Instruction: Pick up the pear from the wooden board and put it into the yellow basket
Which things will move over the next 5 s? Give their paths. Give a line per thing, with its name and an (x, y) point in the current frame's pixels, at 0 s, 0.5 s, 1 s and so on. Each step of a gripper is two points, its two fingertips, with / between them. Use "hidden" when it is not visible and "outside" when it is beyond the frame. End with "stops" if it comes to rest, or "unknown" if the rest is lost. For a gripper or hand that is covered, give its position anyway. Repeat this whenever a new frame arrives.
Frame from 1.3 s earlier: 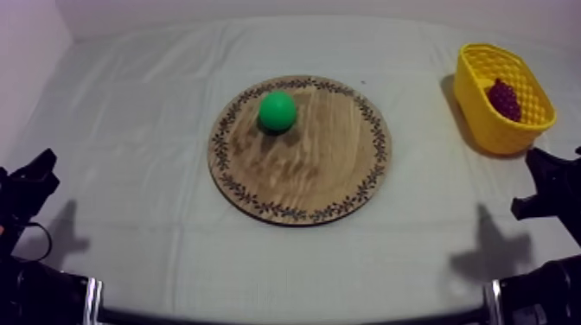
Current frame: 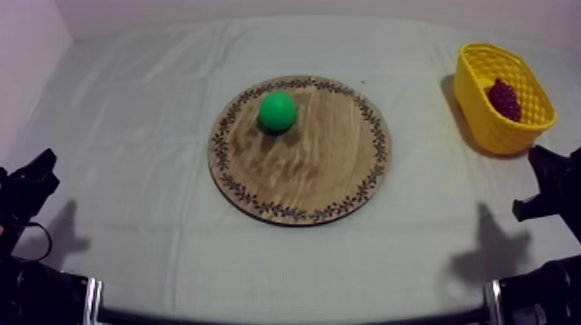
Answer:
round green pear: (277, 112) (277, 112) (277, 112) (277, 112) (277, 112) (277, 112) (277, 112) (277, 112) (277, 112) (325, 74) (372, 37)
robot's right gripper: (536, 155)/(537, 155) (550, 110)/(551, 109) (497, 13)/(498, 13) outside outside (285, 51)/(285, 51) (260, 65)/(314, 48) (257, 93)/(315, 73) (259, 115)/(310, 94) (262, 115)/(299, 99) (280, 85)/(312, 71)

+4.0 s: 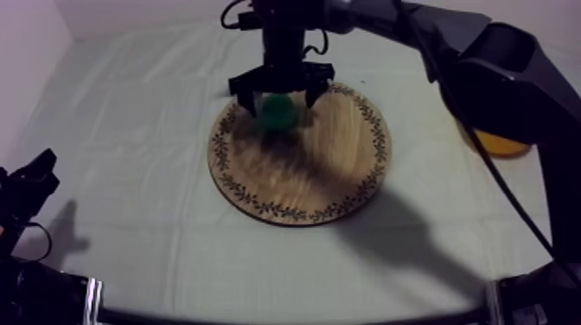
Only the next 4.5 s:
round green pear: (277, 112) (325, 74) (372, 37) (420, 0) (540, 27) (524, 70) (507, 105) (497, 119) stops
robot's right gripper: (259, 115)/(310, 94) (262, 115)/(299, 99) (280, 85)/(312, 71) outside (522, 23)/(551, 19) (509, 86)/(538, 82) (492, 83)/(533, 80) (509, 69)/(557, 66) (520, 101)/(571, 94) (516, 164)/(550, 154)

